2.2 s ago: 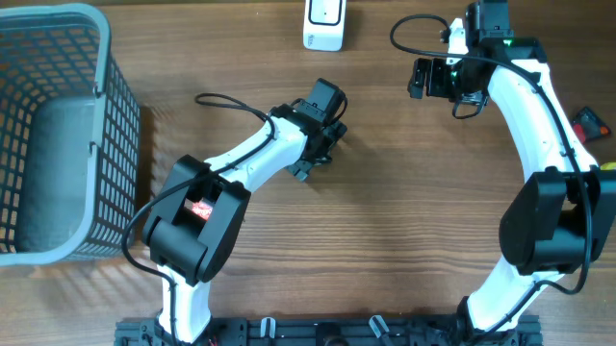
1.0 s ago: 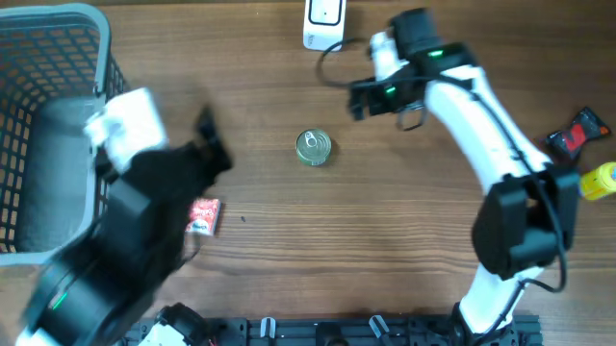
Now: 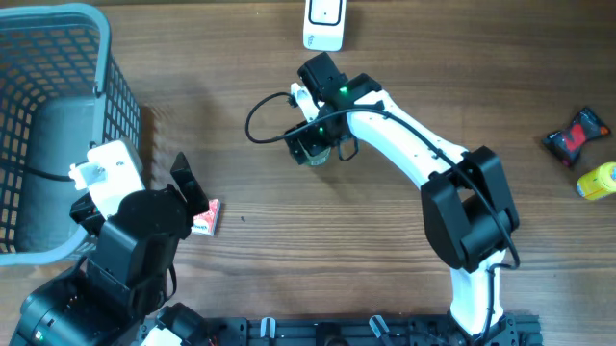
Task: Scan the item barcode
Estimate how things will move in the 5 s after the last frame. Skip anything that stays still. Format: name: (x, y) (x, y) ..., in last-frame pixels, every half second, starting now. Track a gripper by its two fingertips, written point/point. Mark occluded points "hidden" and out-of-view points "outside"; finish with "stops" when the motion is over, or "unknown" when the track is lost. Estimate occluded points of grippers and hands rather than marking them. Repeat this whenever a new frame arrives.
green tin can: (314, 148) (314, 148) (314, 148) (318, 147) (321, 146) (322, 145) (323, 146) (323, 148) (326, 159) (327, 179) (328, 200)
robot's right gripper: (293, 153)/(329, 134) (288, 150)/(323, 131) (295, 159)/(328, 142) (303, 161)/(335, 144) (308, 155)/(341, 137) (306, 150)/(334, 137) (305, 154)/(338, 140) (309, 153)/(336, 142) (317, 167)/(346, 155) (312, 187)/(342, 180) (311, 209)/(344, 206)

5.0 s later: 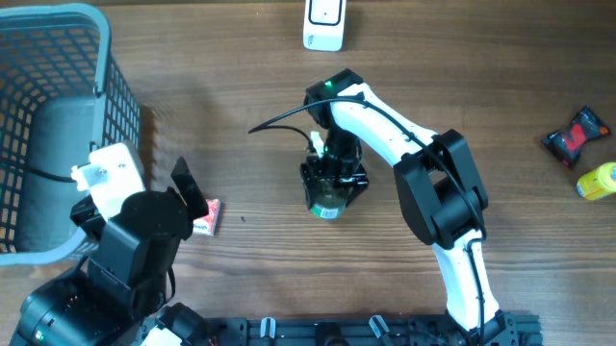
green tin can: (328, 200) (319, 206) (311, 193) (298, 159) (288, 100) (302, 49) (314, 15) (318, 13) (319, 13) (320, 15) hidden
robot's left gripper: (113, 184)/(180, 164) (116, 182)/(183, 162) (120, 181)/(186, 161) (123, 180)/(189, 161) (129, 176)/(195, 158) (137, 172)/(202, 155) stops
robot's right gripper: (311, 209)/(344, 206) (301, 211)/(332, 214) (293, 199)/(323, 208) (281, 171)/(306, 173) (276, 104)/(303, 93) (290, 54)/(319, 39) outside (303, 3)/outside (305, 4)/outside (309, 2)/outside (313, 12)/outside

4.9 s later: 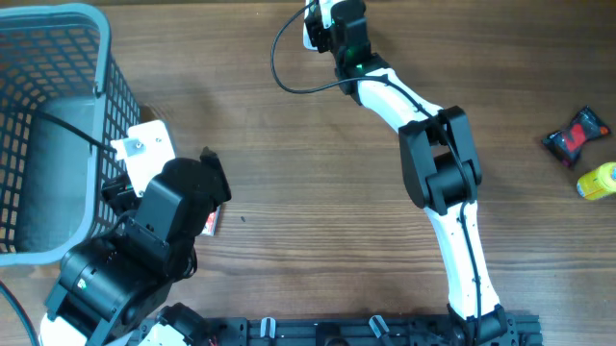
green tin can: hidden hidden hidden hidden (570, 96) (555, 98) (545, 103) (556, 113) (556, 110) (556, 108) hidden
black and red snack packet: (577, 136) (577, 136) (577, 136) (577, 136) (577, 136) (577, 136) (577, 137) (583, 145) (588, 151) stops
robot's left gripper: (138, 170)/(203, 154) (133, 177)/(199, 161) (133, 177)/(199, 161) (134, 176)/(199, 159) (142, 173)/(207, 157) (144, 170)/(208, 154) (144, 170)/(209, 154) (144, 170)/(209, 154) (144, 170)/(209, 154) (130, 170)/(194, 149) (184, 171)/(246, 175)
robot's right gripper: (312, 13)/(342, 1) outside (456, 12)/(493, 6) (549, 77)/(587, 88) (557, 72)/(586, 92) (538, 80)/(565, 99) (531, 95)/(557, 113) (548, 106)/(585, 132) (554, 53)/(591, 80) (482, 25)/(527, 44) (420, 61)/(464, 72)

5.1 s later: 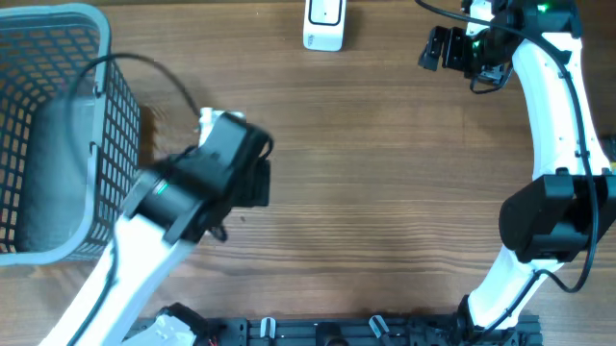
small red and white pack: hidden (203, 216) (203, 216) (203, 216) (205, 213) (211, 207) (227, 194) (252, 177) (276, 160) (287, 149) (289, 140)
robot's left gripper: (195, 170)/(253, 175) (221, 188)/(270, 194) (182, 223)/(229, 214) (181, 231)/(225, 219) (188, 229)/(228, 221) (198, 223)/(218, 219) (234, 202)/(249, 198) (280, 172)/(288, 173) (289, 164)/(294, 169) (279, 152)/(289, 155) (275, 146)/(291, 150)
robot's right gripper: (420, 61)/(464, 72) (420, 60)/(464, 71) (420, 61)/(464, 72) (420, 60)/(464, 71) (420, 59)/(464, 69) (420, 58)/(464, 69) (420, 57)/(464, 67) (421, 56)/(465, 66) (411, 55)/(453, 66) (402, 54)/(441, 65) (403, 54)/(442, 64)

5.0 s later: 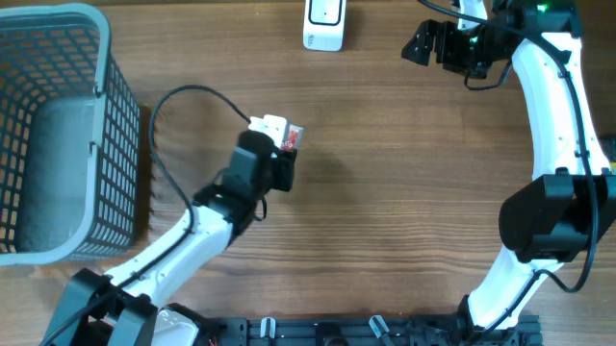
small red and white pack: (289, 140) (270, 147) (297, 165) (310, 166) (303, 160) stops
robot's left gripper: (275, 146)/(291, 150) (252, 149)/(267, 155) (291, 169)/(303, 179) (284, 158)/(308, 182) (276, 139)/(311, 150) (237, 136)/(284, 138) (183, 148)/(238, 141) (168, 166)/(221, 153) (156, 175)/(209, 160) (134, 190)/(186, 169) (134, 191)/(186, 169)
robot's right gripper: (403, 54)/(442, 64) (403, 55)/(442, 65) (403, 56)/(442, 67) (403, 56)/(442, 67) (404, 56)/(443, 67) (381, 78)/(420, 85) (343, 123)/(382, 120) (303, 130)/(342, 118) (292, 156)/(330, 143) (284, 155)/(321, 141) (278, 167)/(314, 153)

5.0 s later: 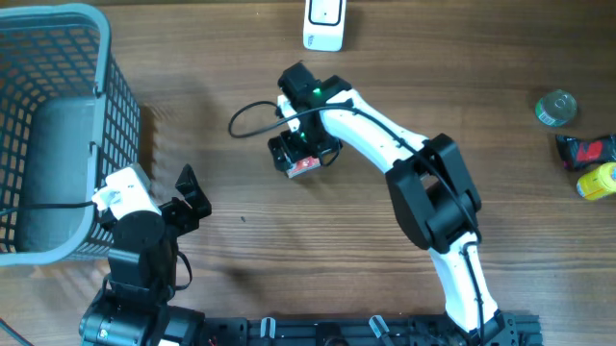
small red and white pack: (301, 159) (303, 160) (299, 162) (293, 164) (298, 141) (295, 101) (293, 69) (291, 70) (295, 72) (307, 82) (322, 98)
robot's right gripper: (278, 167)/(314, 153) (290, 168)/(323, 156) (292, 170)/(318, 156) (283, 178)/(301, 165) (306, 150)/(313, 138) (304, 125)/(303, 102) (293, 87)/(287, 52) (293, 82)/(287, 51) (294, 82)/(290, 55) (305, 75)/(313, 51) (316, 87)/(339, 76)

